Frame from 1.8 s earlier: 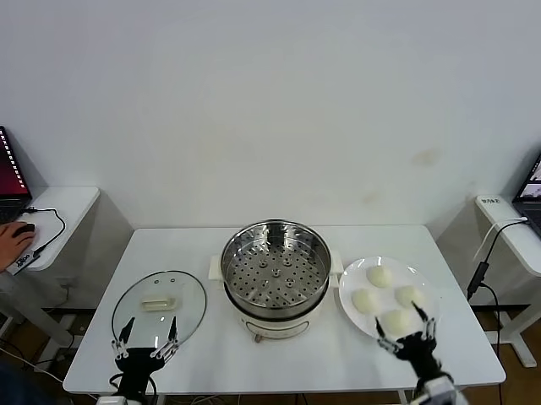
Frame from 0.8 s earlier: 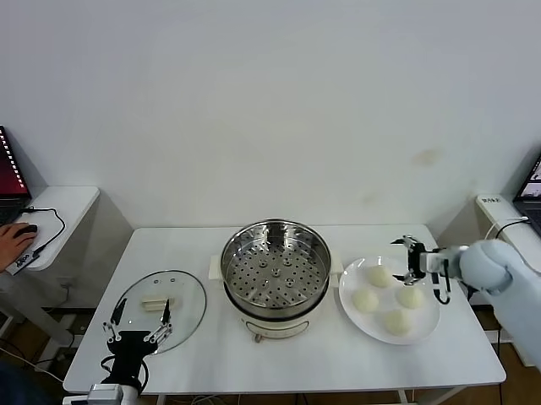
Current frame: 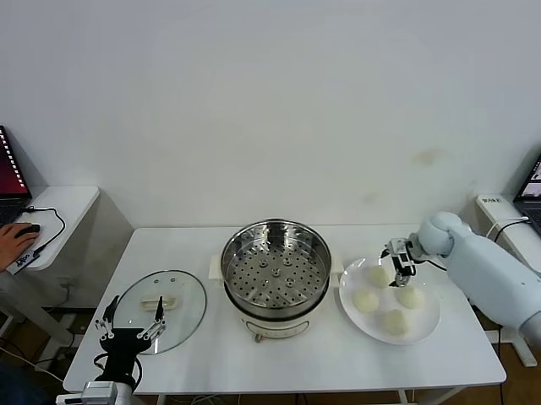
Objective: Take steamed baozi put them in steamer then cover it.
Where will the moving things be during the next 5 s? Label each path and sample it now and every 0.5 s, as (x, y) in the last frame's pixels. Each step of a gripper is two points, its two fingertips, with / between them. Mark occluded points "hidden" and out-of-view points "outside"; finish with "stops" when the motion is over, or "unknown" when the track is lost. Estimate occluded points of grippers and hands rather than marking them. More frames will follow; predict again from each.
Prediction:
white baozi: (380, 277) (380, 276) (380, 272) (377, 253) (346, 220) (298, 220) (274, 238) (271, 243) stops
robot's left gripper: (118, 294)/(162, 295) (115, 294)/(159, 295) (116, 292)/(160, 294) (119, 290)/(163, 292) (120, 287)/(164, 289) (112, 286)/(157, 288) (111, 286)/(156, 287) (110, 285)/(155, 286) (110, 282)/(155, 283) (115, 275)/(160, 278) (114, 272)/(159, 276)
robot's right gripper: (382, 260)/(389, 287) (382, 266)/(387, 286) (382, 267)/(385, 282) (384, 241)/(388, 257) (340, 199)/(346, 217) (278, 220)/(289, 235) (269, 233)/(284, 245) (263, 236)/(283, 247) (270, 217)/(295, 237) (340, 216)/(354, 247) (383, 269)/(393, 301)

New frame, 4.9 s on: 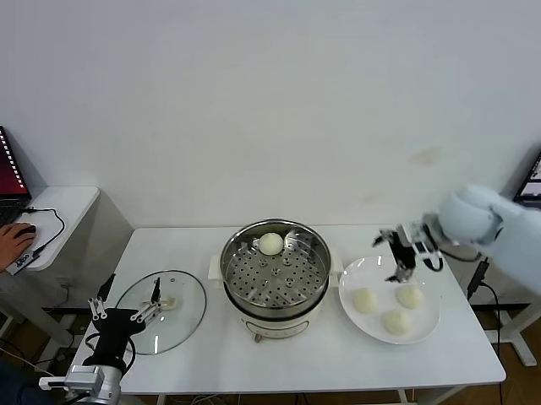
white baozi: (365, 300) (365, 300) (365, 300) (368, 293) (374, 273) (347, 248) (298, 232) (258, 256) (247, 264) stops
robot's left gripper: (115, 273)/(159, 276) (110, 274)/(155, 277) (106, 275)/(151, 278) (105, 276)/(151, 279) (107, 274)/(152, 277) (110, 270)/(155, 274) (105, 268)/(151, 271) (99, 268)/(146, 270) (98, 268)/(145, 270) (103, 266)/(149, 269) (113, 270)/(158, 273)
robot's right gripper: (379, 259)/(389, 291) (382, 285)/(391, 316) (370, 284)/(376, 313) (365, 289)/(369, 309) (376, 269)/(380, 289) (354, 219)/(358, 242) (287, 226)/(290, 248) (255, 251)/(257, 272) (250, 250)/(253, 277) (285, 222)/(293, 254) (369, 247)/(380, 280)

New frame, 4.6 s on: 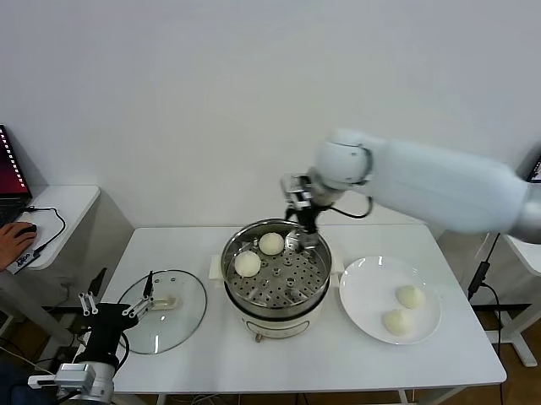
white baozi: (396, 321) (396, 321) (396, 321) (396, 321) (394, 303) (390, 280) (387, 256) (329, 238) (289, 250) (270, 275) (266, 284)
robot's left gripper: (105, 267)/(151, 270) (115, 270)/(160, 274) (115, 275)/(160, 278) (110, 275)/(155, 279) (107, 276)/(153, 279) (107, 274)/(153, 277) (107, 272)/(153, 275) (103, 274)/(149, 276) (96, 274)/(143, 276) stops
robot's right gripper: (299, 224)/(309, 255) (383, 257)/(393, 290) (409, 296)/(420, 329) (400, 306)/(409, 337) (395, 308)/(401, 333) (398, 295)/(403, 319) (382, 240)/(386, 264) (320, 211)/(327, 236) (277, 244)/(293, 266) (256, 273)/(278, 288) (254, 279)/(284, 294)

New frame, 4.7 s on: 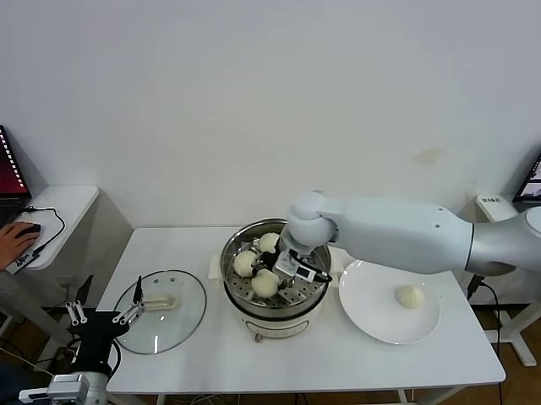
white baozi: (410, 296) (410, 296) (410, 296) (410, 296) (410, 296) (410, 296) (408, 293) (410, 283) (389, 243) (333, 231) (297, 252)
robot's left gripper: (92, 274)/(140, 275) (94, 273)/(142, 274) (96, 268)/(144, 271) (107, 267)/(154, 271) (109, 269)/(154, 274) (105, 270)/(151, 274) (105, 271)/(151, 275) (104, 271)/(150, 275) (107, 271)/(153, 274) (108, 269)/(153, 273) (103, 270)/(149, 272)
robot's right gripper: (255, 280)/(279, 293) (256, 270)/(286, 286) (301, 229)/(320, 257) (382, 240)/(391, 271) (413, 273)/(420, 303) (415, 281)/(419, 310) (408, 283)/(411, 307) (409, 278)/(411, 298) (394, 234)/(395, 256) (333, 217)/(334, 240) (299, 242)/(300, 265)

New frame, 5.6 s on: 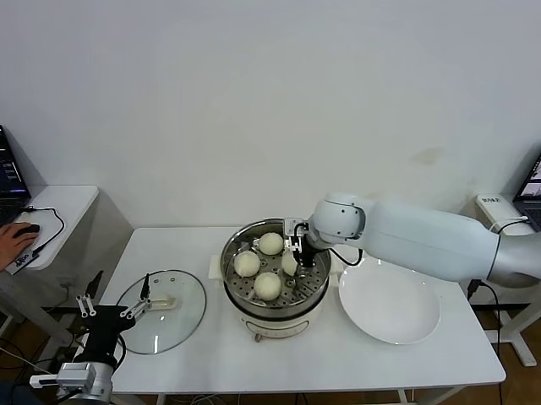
glass lid with cream handle: (160, 312) (160, 312) (160, 312) (160, 312) (160, 312) (160, 312) (160, 312) (160, 312) (159, 310) (156, 308) (148, 299)
robot's left gripper: (102, 269)/(148, 272) (104, 269)/(149, 272) (104, 270)/(149, 272) (102, 275)/(146, 280) (121, 279)/(145, 298) (148, 292)/(155, 313) (151, 282)/(156, 303) (155, 272)/(160, 293) (151, 273)/(158, 290) (156, 279)/(158, 284) (148, 272)/(149, 274)
robot's right gripper: (295, 252)/(296, 276) (299, 235)/(297, 267) (307, 212)/(293, 244) (346, 199)/(314, 218) (437, 257)/(400, 260) (475, 273)/(434, 271) (482, 282)/(440, 279) (481, 288)/(438, 284) (476, 289)/(435, 286) (474, 290)/(432, 287) (470, 287)/(428, 286)

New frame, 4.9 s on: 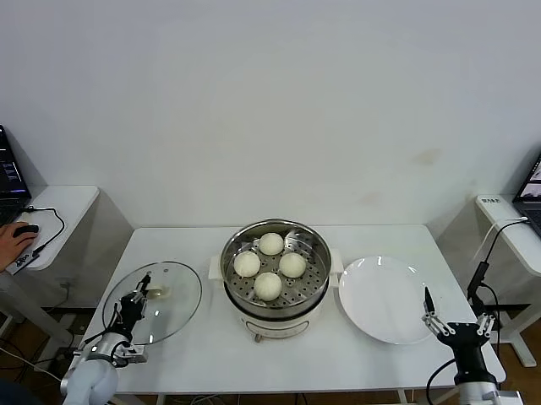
glass lid with cream handle: (152, 303) (131, 283) (176, 272) (221, 261) (253, 255) (264, 259) (274, 263) stops
robot's left gripper: (152, 275)/(153, 277) (126, 253)/(128, 255) (146, 228)/(147, 230) (209, 224)/(210, 226) (256, 220)/(257, 222) (275, 226)/(275, 228) (276, 231)/(276, 234) (281, 230)/(282, 241) (268, 228)/(273, 252) (199, 249)/(233, 269) (138, 308)/(181, 310)
robot's right gripper: (471, 288)/(429, 286) (464, 288)/(422, 288) (455, 291)/(413, 292) (444, 293)/(404, 296) (438, 298)/(399, 301) (436, 299)/(398, 303) (434, 300)/(396, 304) (431, 301)/(394, 305) (430, 303)/(393, 308) (427, 305)/(390, 311) (410, 316)/(374, 324)

